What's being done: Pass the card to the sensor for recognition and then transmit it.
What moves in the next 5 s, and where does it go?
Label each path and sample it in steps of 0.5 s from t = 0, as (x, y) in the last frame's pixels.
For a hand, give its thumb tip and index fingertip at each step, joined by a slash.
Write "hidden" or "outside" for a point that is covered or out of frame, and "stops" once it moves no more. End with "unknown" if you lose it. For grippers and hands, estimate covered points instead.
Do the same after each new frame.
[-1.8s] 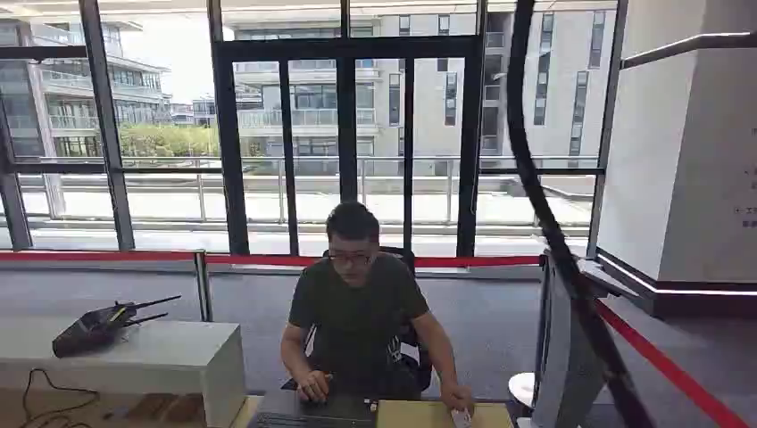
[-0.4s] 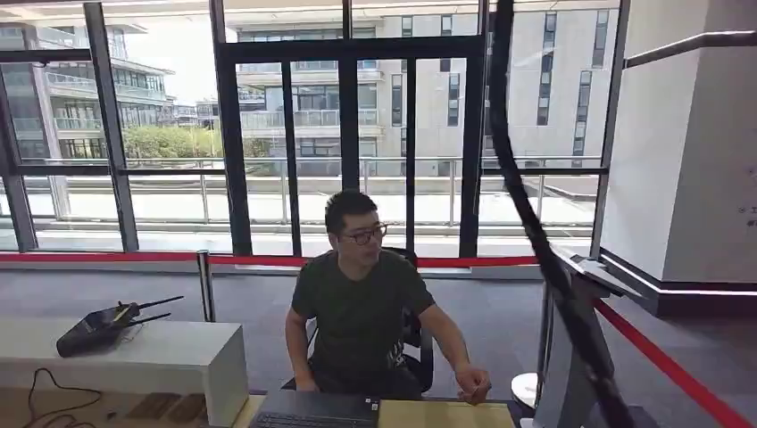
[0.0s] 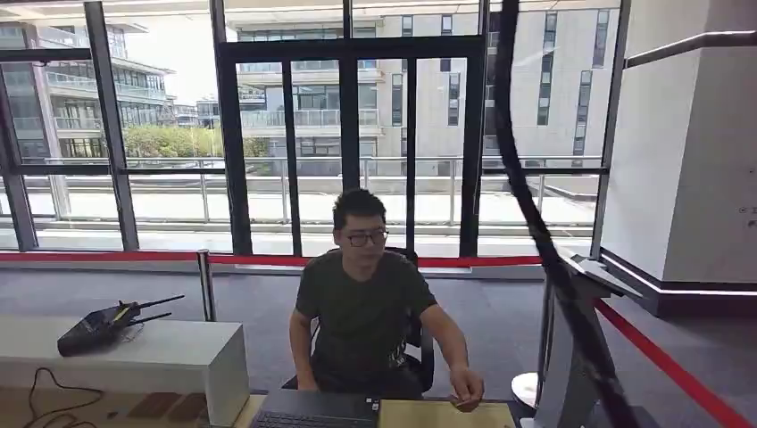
human hand on the right: (455, 398)/(466, 402) (462, 423)/(475, 426) (464, 426)/(486, 426) (472, 426)/(493, 426) (477, 426)/(497, 426) (433, 424)/(448, 426) stops
five-fingered robot hand: outside (468, 426)/(478, 410) (483, 426)/(493, 417) outside outside outside outside outside outside outside outside

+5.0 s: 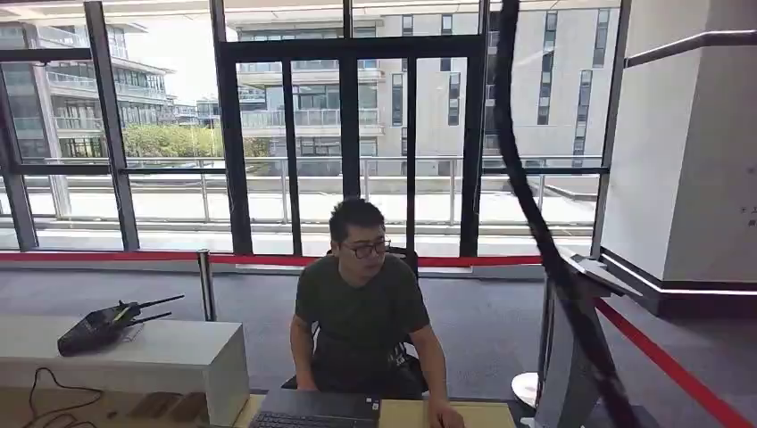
human hand on the left: outside outside outside outside outside outside (335, 368)/(332, 377) (338, 378)/(330, 391) (338, 382)/(325, 401) stops
human hand on the right: (432, 424)/(447, 426) (431, 424)/(446, 426) (425, 423)/(441, 426) (420, 420)/(437, 425) (419, 409)/(433, 410) (427, 390)/(438, 393) (430, 404)/(442, 409) (426, 422)/(436, 426) stops
five-fingered robot hand: outside (511, 416)/(517, 381) (474, 410)/(479, 371) (442, 406)/(446, 366) (430, 414)/(436, 382) (423, 423)/(426, 397) (438, 426)/(441, 411) outside outside outside outside

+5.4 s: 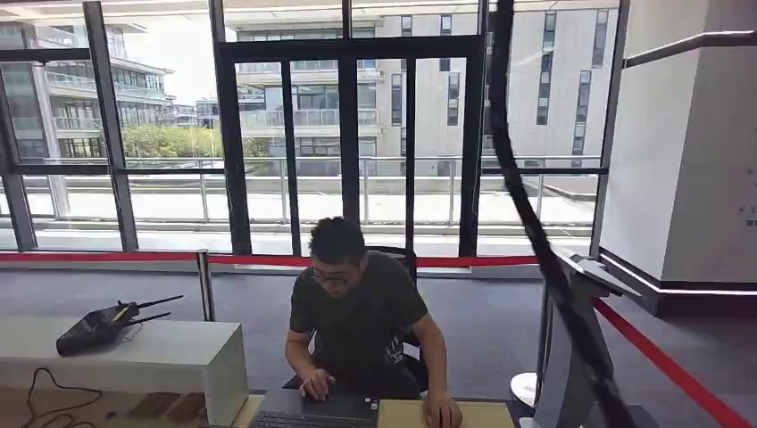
human hand on the left: (335, 380)/(324, 398) (337, 381)/(325, 400) (339, 382)/(327, 401) (341, 383)/(330, 403) (342, 380)/(331, 400) (350, 374)/(344, 393) (358, 368)/(356, 387) (358, 371)/(357, 390) (361, 374)/(360, 391) stops

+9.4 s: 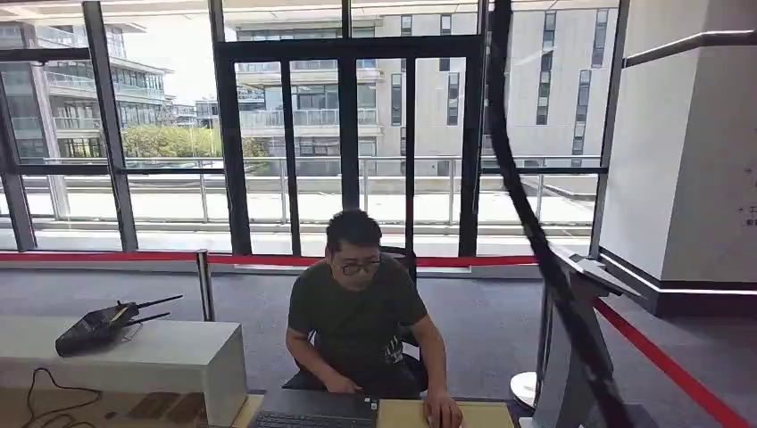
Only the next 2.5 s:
human hand on the left: (361, 388)/(354, 394) (362, 389)/(354, 394) (363, 389)/(354, 395) (360, 389)/(350, 395) (352, 390)/(342, 396) (345, 391)/(335, 397)
human hand on the right: (427, 421)/(436, 426) (427, 421)/(436, 426) (427, 420)/(436, 426) (419, 416)/(429, 422) (400, 405)/(412, 411) (386, 397)/(399, 402)

